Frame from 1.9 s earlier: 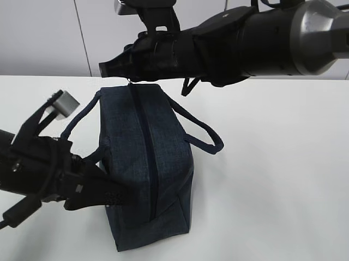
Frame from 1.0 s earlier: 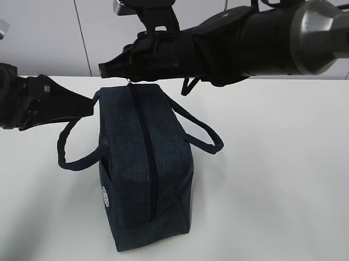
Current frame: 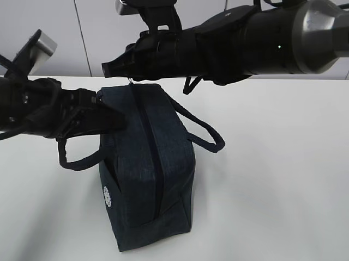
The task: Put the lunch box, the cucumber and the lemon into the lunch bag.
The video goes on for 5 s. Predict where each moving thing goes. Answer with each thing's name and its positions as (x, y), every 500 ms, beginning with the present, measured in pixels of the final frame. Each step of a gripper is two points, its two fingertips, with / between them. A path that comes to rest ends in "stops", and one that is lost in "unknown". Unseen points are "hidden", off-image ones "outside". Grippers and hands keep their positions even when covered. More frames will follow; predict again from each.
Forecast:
dark blue lunch bag: (147, 163) (143, 165) (140, 167) (134, 173) (127, 178) (120, 180) (113, 181) (103, 183) (86, 184) (68, 184) (65, 184)
robot's left gripper: (118, 128)/(129, 123) (133, 136)/(133, 136) (134, 141)/(134, 141) (130, 148)/(131, 148) (125, 155)/(126, 155) (120, 159)/(121, 159) (110, 158)/(110, 158) (96, 148)/(96, 148) (75, 140)/(75, 140) (51, 133)/(51, 133) (44, 131)/(45, 131)
robot's right gripper: (126, 65)/(126, 65) (125, 65)/(125, 65) (123, 63)/(123, 63) (123, 64)/(123, 64) (122, 65)/(122, 65) (122, 66)/(122, 66) (121, 67)/(121, 67) (119, 67)/(119, 67) (114, 66)/(114, 66) (106, 68)/(106, 68) (105, 68)/(105, 68)

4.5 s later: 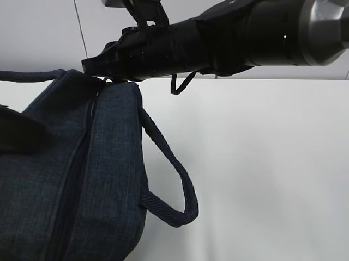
dark blue lunch bag: (67, 184) (64, 184) (70, 188) (86, 209) (95, 206) (129, 172) (176, 132) (195, 124) (193, 125) stops
robot's left gripper: (50, 133)/(50, 133) (44, 131)/(45, 131) (51, 138)/(51, 138) (68, 158)/(68, 158) (89, 146)/(89, 146) (127, 104)/(127, 104) (186, 67)/(187, 67) (195, 82)/(195, 82) (184, 88)/(186, 86) (150, 86)/(160, 73) (123, 74)/(130, 64)
robot's right gripper: (106, 68)/(106, 68) (105, 68)/(105, 68) (104, 68)/(104, 68) (117, 67)/(121, 66) (122, 39)/(140, 38) outside outside outside outside outside outside

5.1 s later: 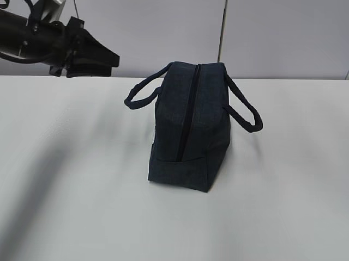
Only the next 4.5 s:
robot's left gripper: (117, 73)/(123, 64) (58, 25)/(65, 23) outside outside stops

